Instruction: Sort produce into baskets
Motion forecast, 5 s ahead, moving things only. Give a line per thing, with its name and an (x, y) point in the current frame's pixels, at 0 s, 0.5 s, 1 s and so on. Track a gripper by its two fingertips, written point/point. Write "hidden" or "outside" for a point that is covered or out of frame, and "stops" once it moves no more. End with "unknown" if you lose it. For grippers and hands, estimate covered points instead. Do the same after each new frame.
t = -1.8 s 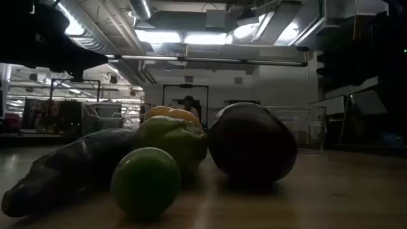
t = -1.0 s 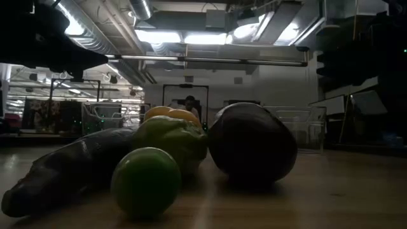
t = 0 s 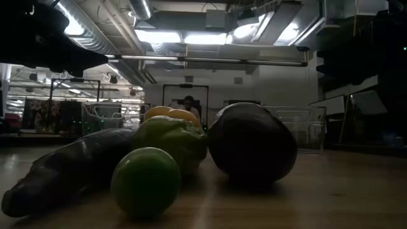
robot's right gripper: (317, 55)/(317, 69) (322, 34)/(316, 58) outside/(314, 25) (288, 11)/(280, 28) (274, 49)/(259, 63) (277, 75)/(253, 88) (279, 83)/(241, 94) (273, 94)/(233, 102) (266, 99)/(230, 107) (265, 101)/(229, 110) (264, 110)/(227, 121)

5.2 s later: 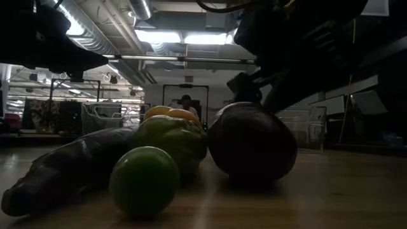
round red fruit: hidden hidden hidden hidden hidden hidden hidden hidden (262, 75) (263, 97) hidden
robot's right gripper: (265, 112)/(228, 123) (265, 111)/(229, 124) (271, 118)/(233, 132) (267, 124)/(230, 142) (266, 123)/(233, 140) (263, 113)/(233, 127) (253, 98)/(230, 104) (251, 58)/(235, 68) (262, 61)/(258, 66) (264, 106)/(266, 107) (270, 124)/(273, 122)

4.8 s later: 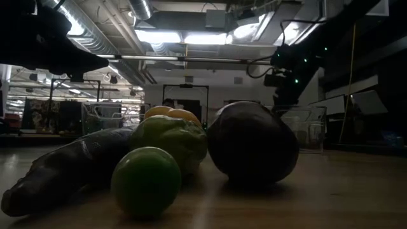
robot's right gripper: (270, 121)/(272, 121) (269, 124)/(271, 122) (268, 124)/(271, 122) (266, 127)/(269, 125) (266, 130)/(268, 128) (265, 106)/(267, 109) (252, 63)/(250, 81) (249, 73)/(235, 78) (251, 103)/(231, 104) (252, 139)/(231, 135) (249, 144)/(231, 139)

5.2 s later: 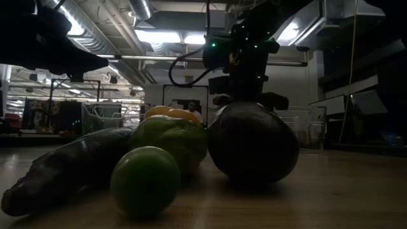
robot's left gripper: (107, 64)/(107, 64) (107, 64)/(107, 64) (107, 64)/(107, 64) (107, 64)/(107, 64) (107, 64)/(107, 64) (107, 64)/(107, 64) (107, 64)/(107, 64) (107, 64)/(107, 64) (107, 64)/(107, 64) (107, 64)/(107, 64) (110, 33)/(110, 33)
robot's right gripper: (247, 145)/(232, 141) (248, 151)/(236, 147) (243, 137)/(236, 135) (244, 96)/(239, 94) (263, 104)/(262, 103) (269, 125)/(267, 124) (263, 132)/(262, 130) (267, 136)/(265, 134) (267, 136)/(265, 134) (267, 137)/(265, 133) (272, 129)/(271, 124)

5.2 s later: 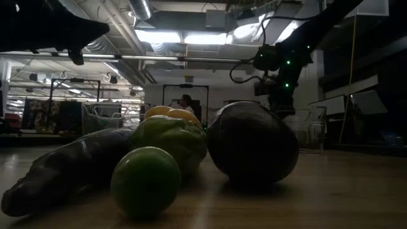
robot's left gripper: (109, 28)/(109, 28) (128, 37)/(127, 29) (149, 79)/(150, 72) (143, 122)/(145, 117) (134, 140)/(137, 138) (132, 141)/(135, 139) (129, 143)/(131, 141) (131, 142)/(131, 142) (131, 146)/(131, 146) stops
robot's right gripper: (273, 126)/(272, 121) (271, 114)/(270, 111) (277, 98)/(276, 95) (274, 77)/(274, 78) (268, 63)/(265, 66) (261, 48)/(256, 53) (251, 34)/(246, 42) (240, 63)/(237, 69) (245, 76)/(242, 81) stops

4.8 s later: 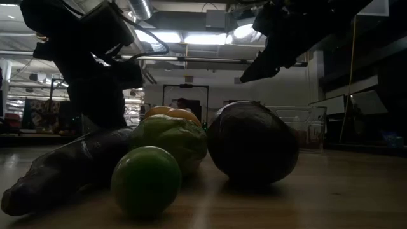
small dark red fruit: hidden hidden (145, 81) (134, 96) (126, 109) hidden hidden hidden hidden hidden hidden
robot's left gripper: (132, 147)/(132, 147) (136, 133)/(136, 132) (148, 80)/(149, 79) (135, 97)/(138, 97) (126, 114)/(130, 113) (118, 127)/(122, 126) (119, 126)/(127, 124) (145, 93)/(151, 89) (152, 76)/(154, 65) (113, 100)/(119, 85) (103, 143)/(121, 123)

